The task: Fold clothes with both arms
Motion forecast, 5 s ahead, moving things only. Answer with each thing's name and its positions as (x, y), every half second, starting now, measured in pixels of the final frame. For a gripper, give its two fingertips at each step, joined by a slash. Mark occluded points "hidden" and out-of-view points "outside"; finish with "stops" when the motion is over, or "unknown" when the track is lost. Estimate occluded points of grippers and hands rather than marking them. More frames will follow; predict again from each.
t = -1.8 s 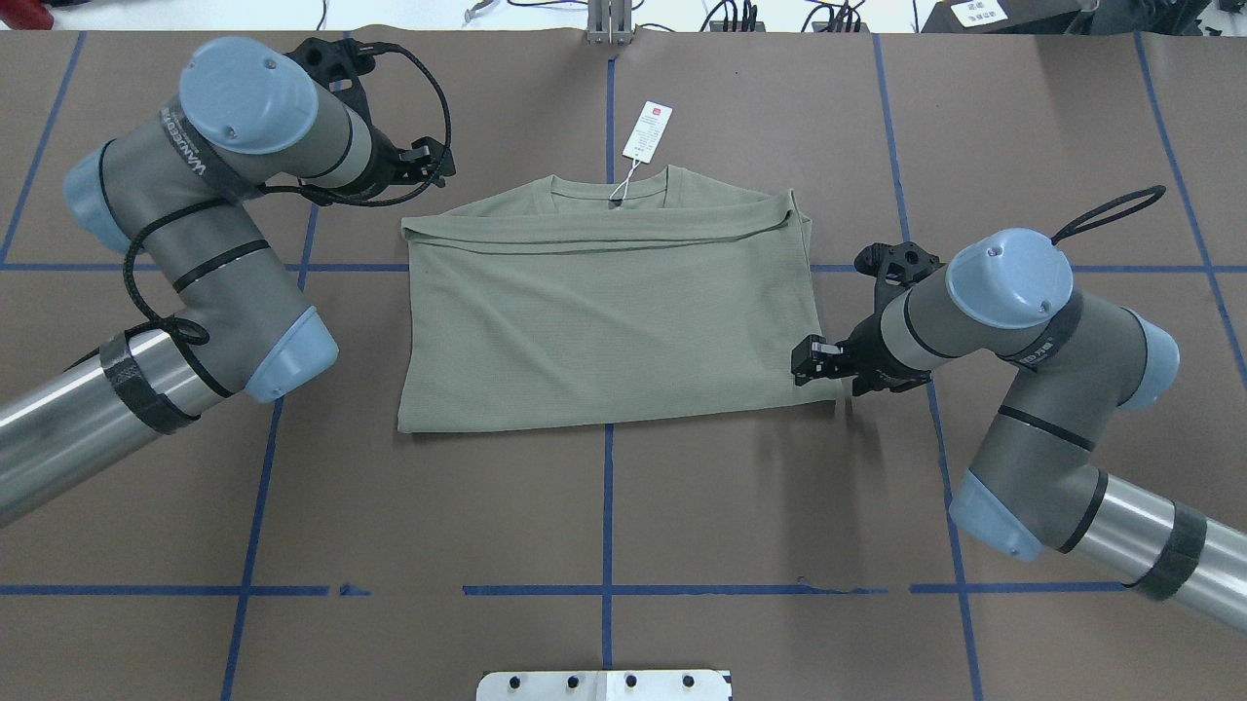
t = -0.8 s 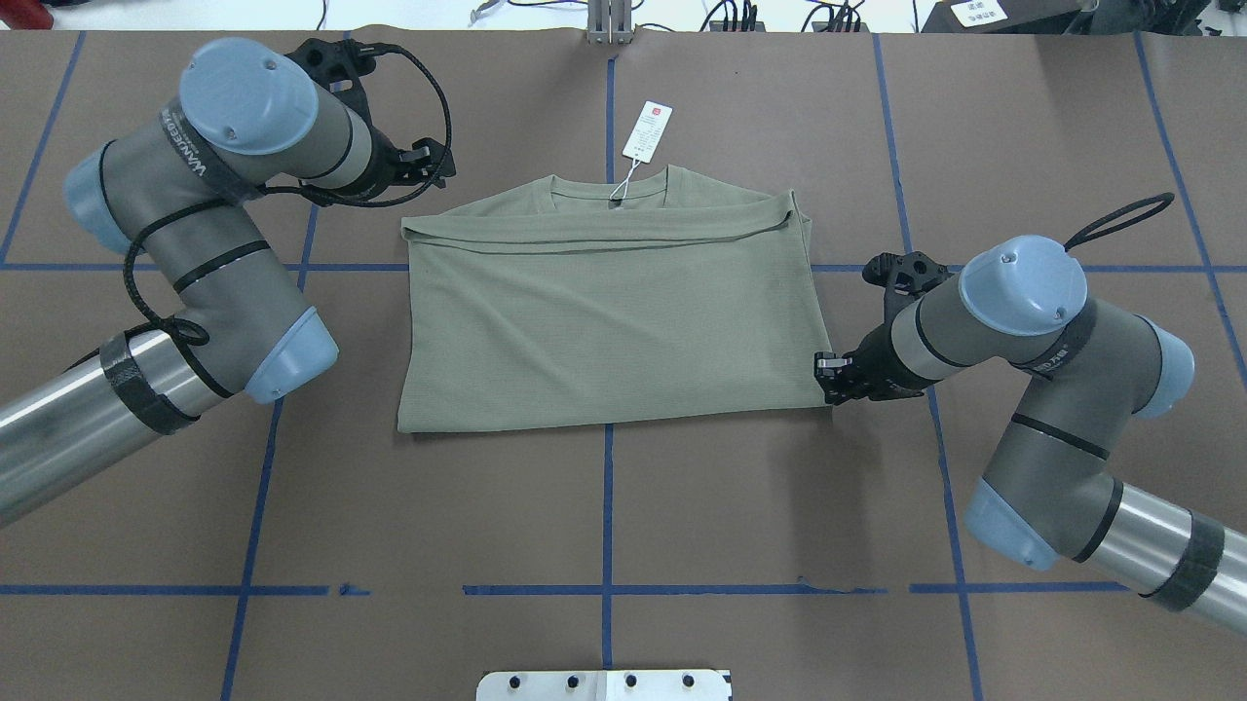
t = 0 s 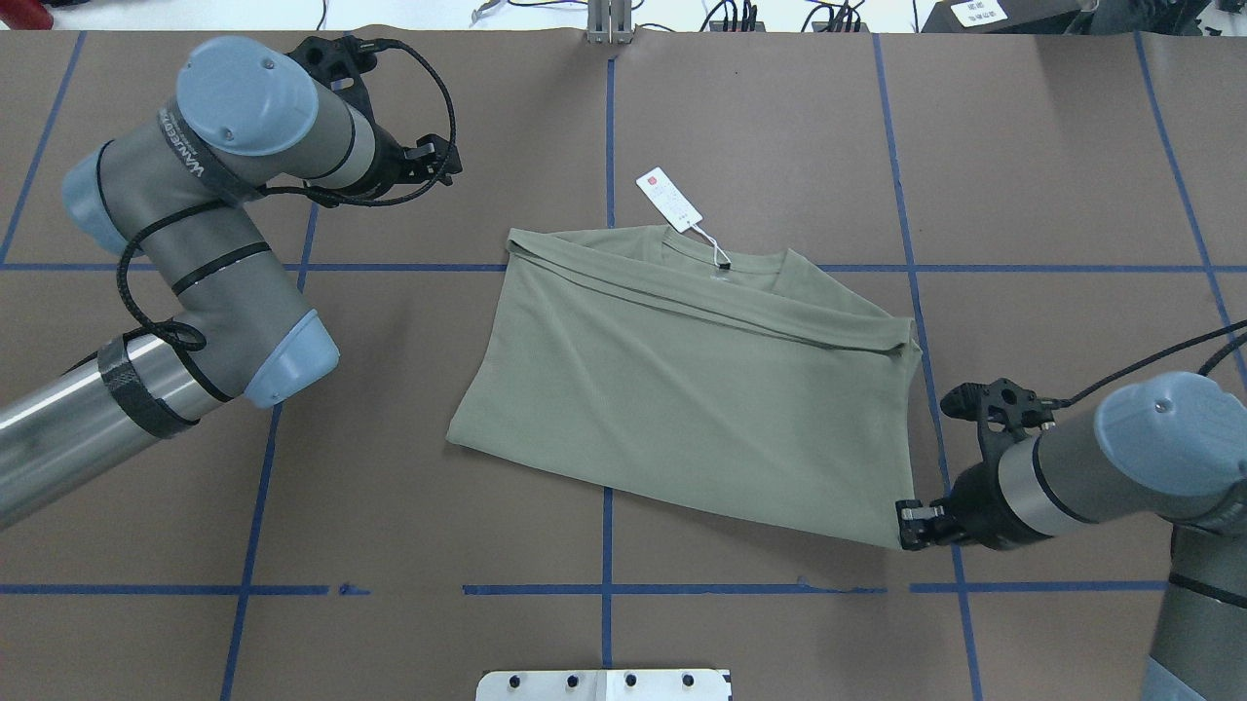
olive green shirt: (696, 380) (762, 466) (768, 473) (768, 473) (768, 473) (768, 473) (768, 473) (718, 451) (659, 396) (604, 329) (600, 324)
robot's left gripper: (375, 196)/(446, 178) (387, 215)/(460, 196) (406, 252)/(479, 233) (480, 417)/(549, 387) (501, 489)/(566, 458) (503, 484)/(559, 457) (533, 467)/(535, 465) (497, 388)/(499, 387) (463, 252)/(465, 251) (486, 150)/(488, 149) (485, 124)/(517, 117)
robot's right gripper: (903, 540)/(905, 540) outside (915, 677)/(987, 676) (896, 502)/(972, 518) (893, 462)/(968, 481) (893, 462)/(969, 481) (894, 461)/(969, 481) (894, 461)/(969, 480) (887, 454)/(962, 473) (880, 449)/(954, 468) (878, 447)/(953, 466)

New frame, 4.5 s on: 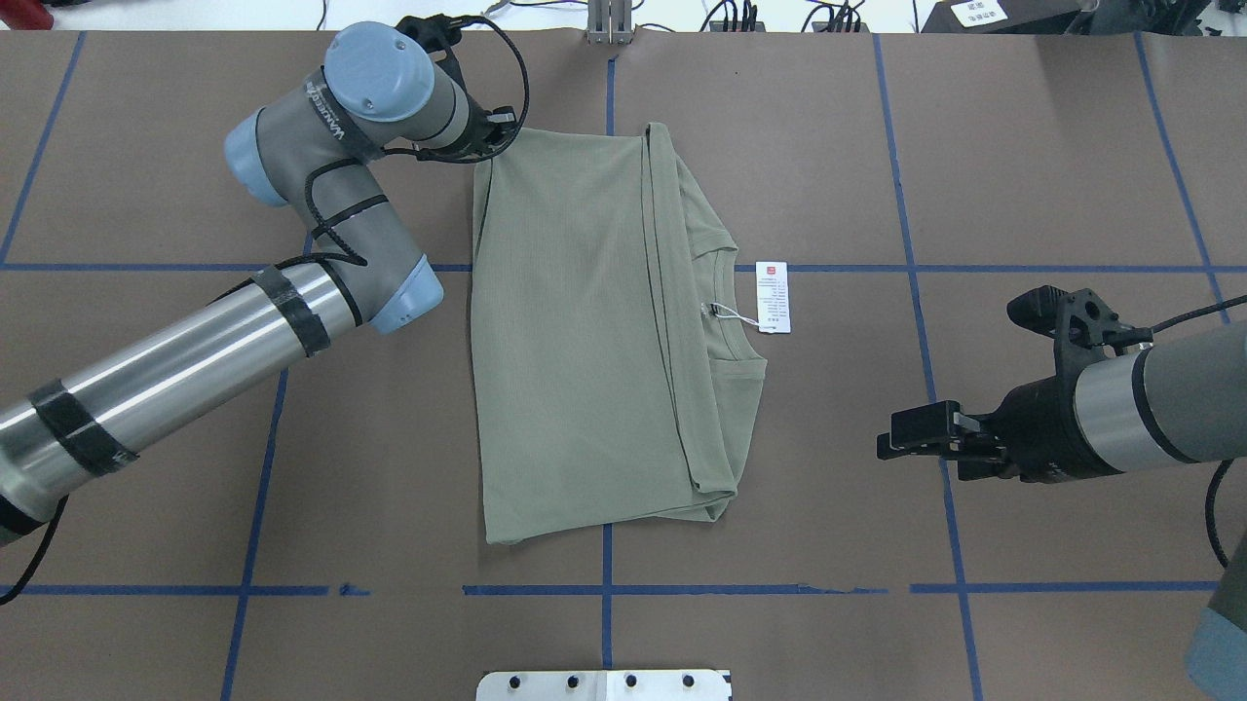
robot's left gripper: (485, 151)/(487, 151) (485, 124)/(517, 117) (468, 117)/(531, 104) (434, 147)/(500, 133) (387, 183)/(459, 168) (382, 192)/(455, 176) (382, 193)/(455, 179) (383, 194)/(455, 180) (384, 195)/(456, 181) (386, 197)/(458, 183) (395, 206)/(467, 191)
robot's right gripper: (880, 449)/(954, 468) (878, 447)/(953, 466) (836, 415)/(910, 434) (737, 370)/(816, 379) (644, 388)/(721, 382) (638, 421)/(711, 404) (656, 446)/(727, 423) (665, 459)/(735, 435) (672, 462)/(742, 439) (686, 464)/(755, 441) (730, 460)/(799, 436)

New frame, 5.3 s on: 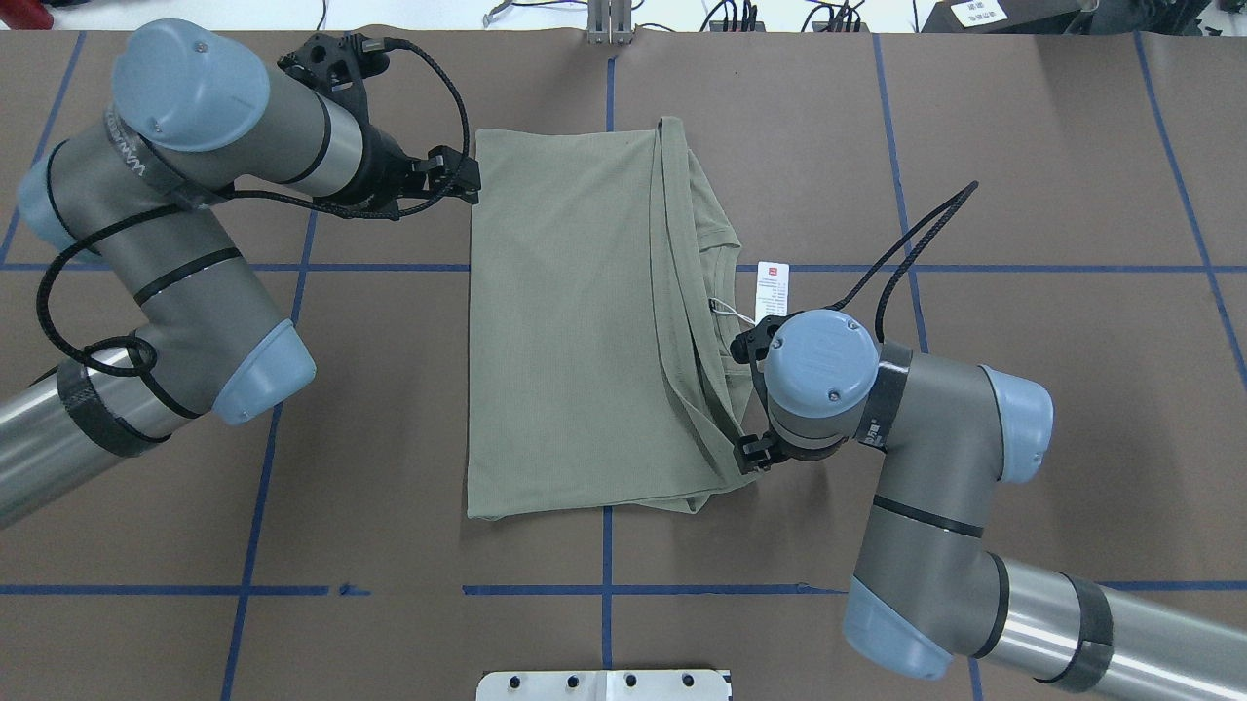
robot's right gripper: (766, 462)/(835, 435) (757, 433)/(827, 405) (692, 393)/(761, 367) (684, 414)/(753, 388) (696, 426)/(763, 400) (705, 429)/(772, 403) (705, 430)/(772, 404) (703, 434)/(770, 408) (702, 439)/(769, 412) (706, 439)/(773, 412) (742, 436)/(810, 410)

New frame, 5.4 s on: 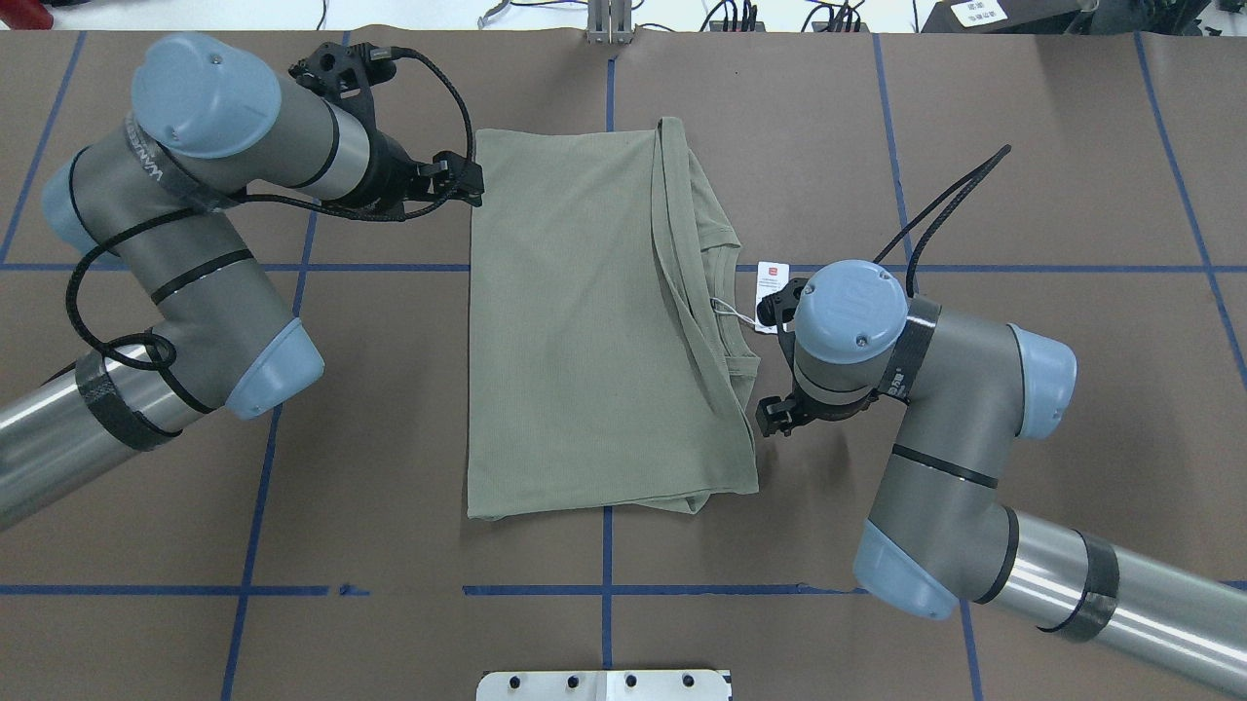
robot's left gripper: (407, 211)/(477, 198) (409, 210)/(478, 198) (408, 210)/(476, 198) (406, 208)/(474, 195) (406, 208)/(474, 195) (406, 209)/(474, 197) (408, 212)/(475, 199) (407, 212)/(475, 200) (405, 210)/(472, 198) (400, 198)/(468, 184) (399, 185)/(468, 171)
robot's right gripper: (786, 428)/(855, 403) (734, 370)/(805, 348) (687, 344)/(754, 322) (685, 347)/(750, 326) (695, 352)/(760, 331) (708, 346)/(773, 326) (749, 333)/(814, 312) (734, 292)/(801, 272) (671, 239)/(736, 219) (655, 224)/(718, 204) (654, 220)/(716, 200)

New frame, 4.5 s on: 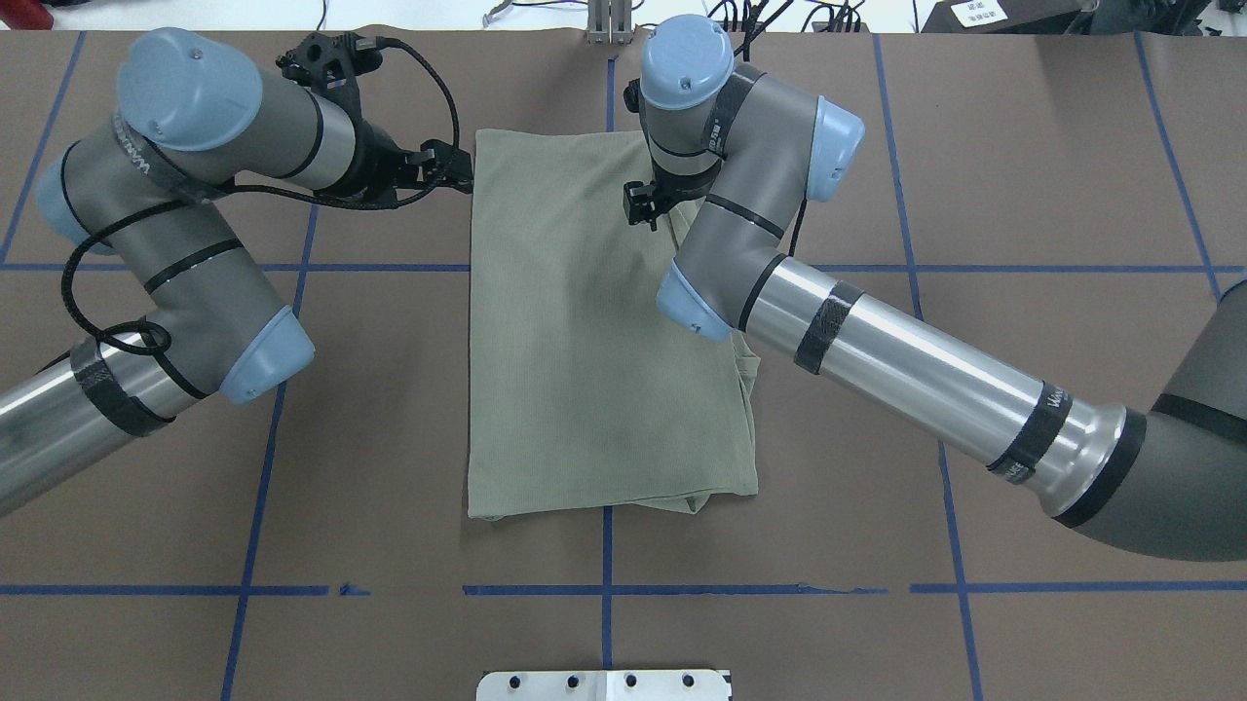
robot's left gripper: (400, 198)/(468, 185) (399, 185)/(468, 171) (400, 184)/(469, 169) (403, 183)/(472, 169) (404, 182)/(473, 168) (400, 164)/(469, 149) (395, 151)/(463, 135) stops
robot's right gripper: (655, 224)/(718, 204) (654, 221)/(716, 200) (670, 210)/(731, 190) (701, 192)/(762, 171) (708, 178)/(769, 156) (658, 187)/(718, 164) (656, 207)/(715, 184) (666, 212)/(724, 189) (675, 204)/(733, 181) (704, 194)/(762, 169) (724, 182)/(781, 156)

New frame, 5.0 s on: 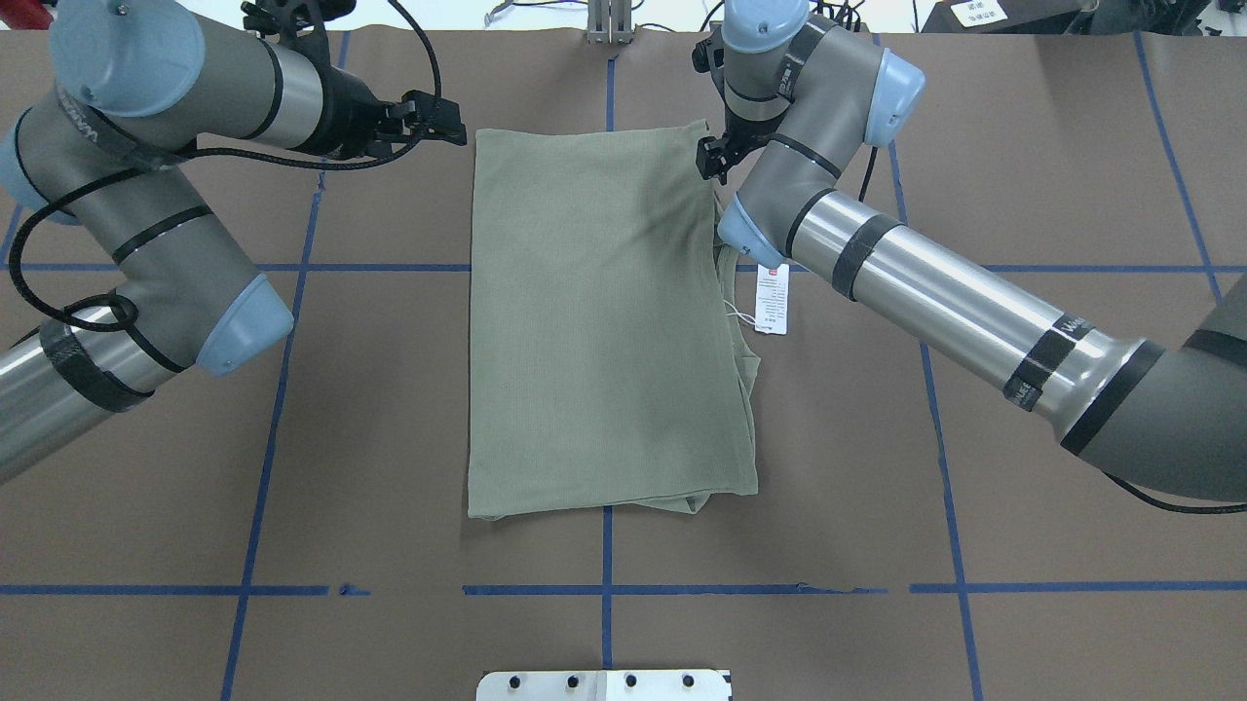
robot's left gripper: (395, 149)/(463, 136) (389, 177)/(456, 164) (408, 290)/(471, 258) (459, 453)/(516, 406) (479, 505)/(538, 457) (460, 511)/(520, 464) (461, 511)/(517, 468) (470, 507)/(511, 474) (491, 488)/(495, 485) (500, 490)/(501, 488) (503, 496)/(505, 495)
robot's right gripper: (723, 180)/(781, 154) (696, 156)/(760, 131) (727, 200)/(797, 185) (782, 245)/(854, 236) (791, 252)/(863, 244) (791, 253)/(863, 245) (791, 254)/(863, 246) (792, 254)/(863, 246) (793, 255)/(865, 247) (771, 292)/(845, 296) (735, 383)/(810, 411)

